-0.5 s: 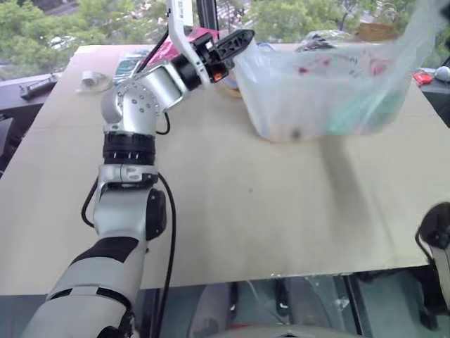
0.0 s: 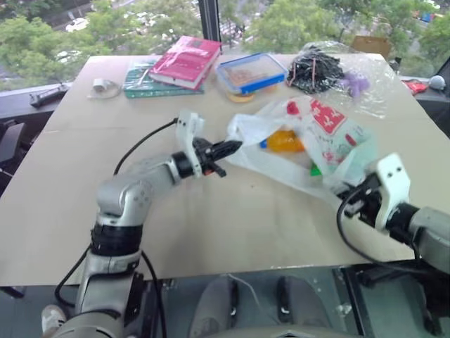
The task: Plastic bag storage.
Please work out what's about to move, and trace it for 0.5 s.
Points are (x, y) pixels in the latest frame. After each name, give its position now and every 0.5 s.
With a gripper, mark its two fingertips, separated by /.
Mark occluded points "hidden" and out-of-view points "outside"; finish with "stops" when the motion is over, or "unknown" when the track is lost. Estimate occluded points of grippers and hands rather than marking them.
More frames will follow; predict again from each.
left gripper: (240, 142)/(242, 144) (198, 159)/(218, 175)
right gripper: (328, 185)/(332, 182) (344, 225)/(373, 202)

